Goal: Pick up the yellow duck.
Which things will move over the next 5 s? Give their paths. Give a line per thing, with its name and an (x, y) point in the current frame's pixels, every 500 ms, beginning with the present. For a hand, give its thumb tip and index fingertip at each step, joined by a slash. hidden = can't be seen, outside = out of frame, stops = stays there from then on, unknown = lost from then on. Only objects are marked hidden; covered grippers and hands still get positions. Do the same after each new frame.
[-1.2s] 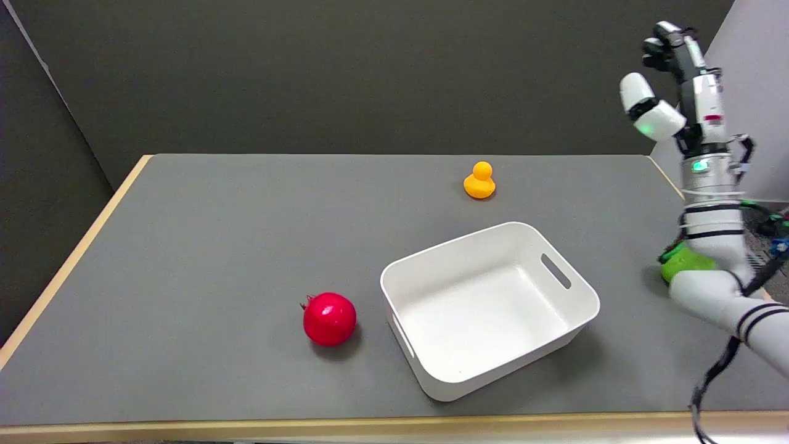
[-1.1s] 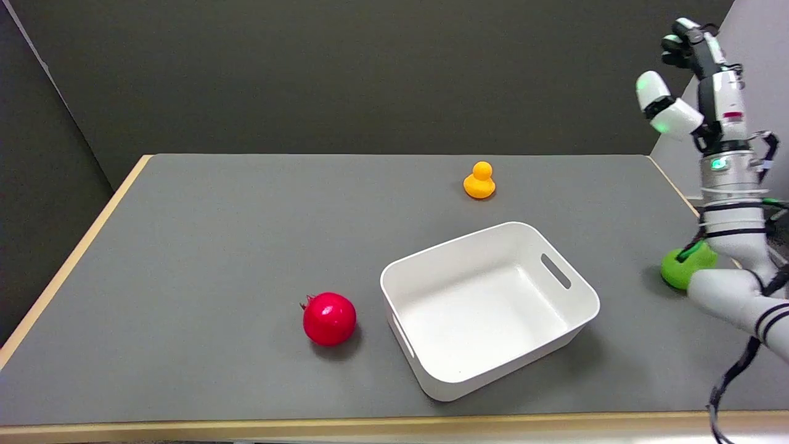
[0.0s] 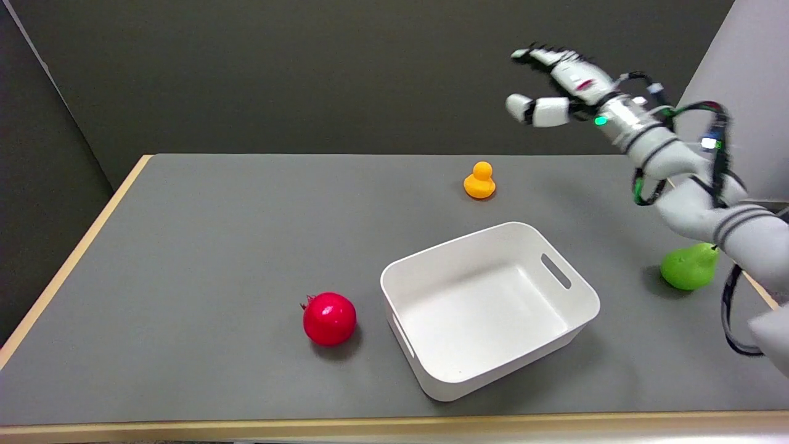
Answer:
yellow rubber duck: (480, 181) (480, 181) (480, 181) (480, 181) (479, 182) (475, 185) (467, 189) (459, 192) (456, 193) stops
white five-fingered robot hand: (509, 100)/(513, 55) (481, 133)/(487, 96) (481, 159)/(486, 123) (475, 176)/(480, 140) (471, 191)/(474, 156) (475, 201)/(469, 163) (479, 203)/(470, 172) (480, 196)/(472, 176) (474, 191)/(462, 159) (460, 189)/(448, 142) (449, 200)/(438, 154)

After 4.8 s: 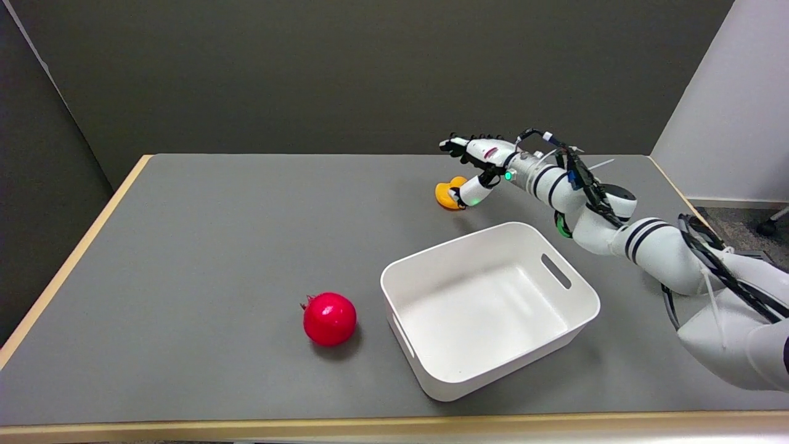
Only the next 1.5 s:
white five-fingered robot hand: (452, 194)/(440, 147) (444, 208)/(434, 165) (438, 217)/(441, 183) (436, 219)/(444, 188)

